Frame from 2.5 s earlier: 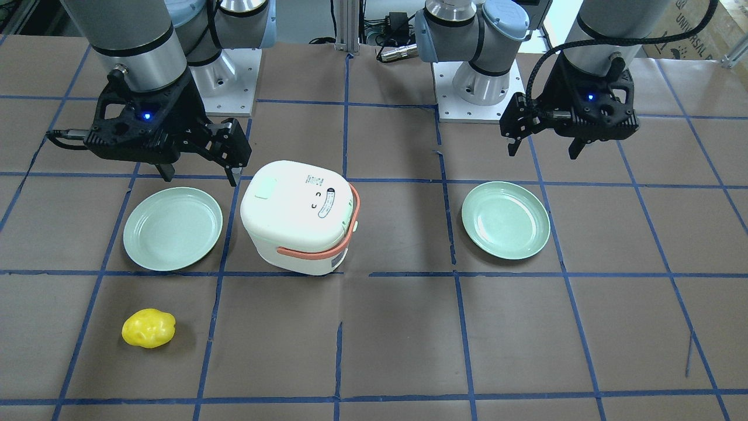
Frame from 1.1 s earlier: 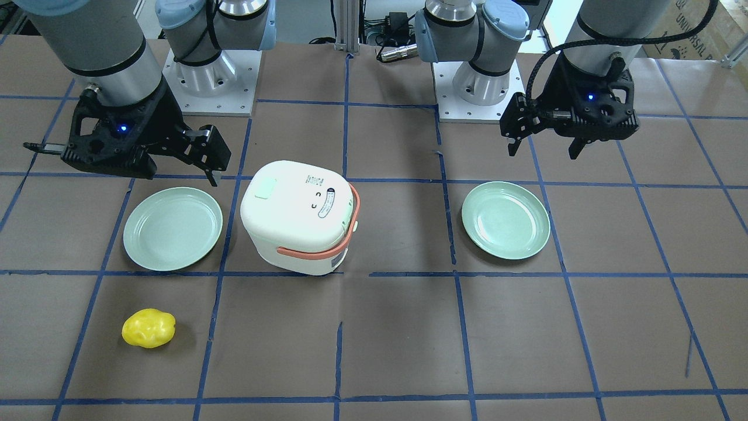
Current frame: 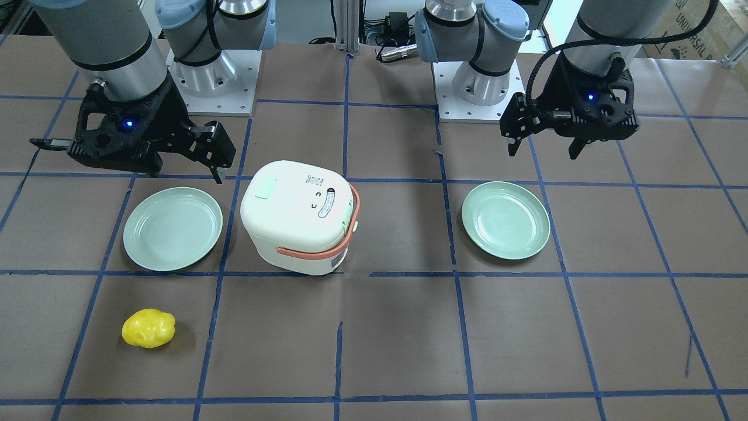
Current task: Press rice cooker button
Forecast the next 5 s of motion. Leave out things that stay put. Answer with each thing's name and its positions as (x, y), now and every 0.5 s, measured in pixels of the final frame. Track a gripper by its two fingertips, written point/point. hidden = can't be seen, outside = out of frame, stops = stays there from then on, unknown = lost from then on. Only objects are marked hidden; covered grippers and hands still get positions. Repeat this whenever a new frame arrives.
robot's right gripper: (218, 179)/(158, 174) (223, 178)/(163, 173) (224, 179)/(165, 173) (225, 178)/(165, 173) (233, 176)/(173, 171) (255, 179)/(203, 174) (260, 192)/(238, 190) (259, 188)/(258, 188) (261, 186)/(261, 186) stops

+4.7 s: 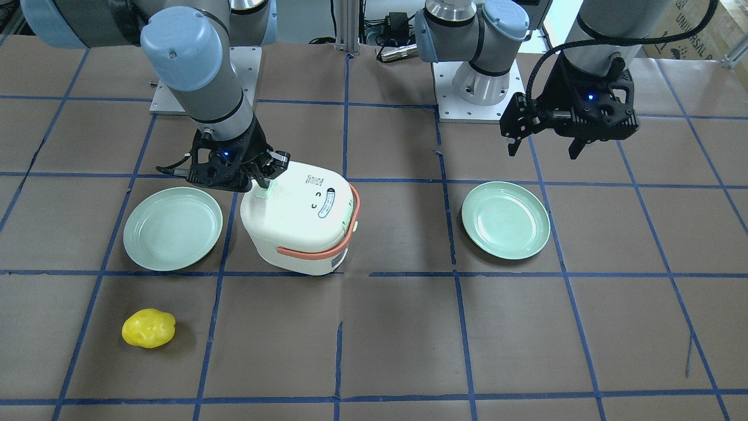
robot's right gripper: (263, 183)/(262, 183) (264, 183)/(262, 182) (265, 183)/(262, 183) (265, 183)/(262, 183) (260, 179)/(256, 178) (232, 178)/(228, 177) (212, 186)/(203, 185) (235, 182)/(174, 177) (241, 160)/(178, 156) (232, 164)/(172, 160) (214, 169)/(154, 163)

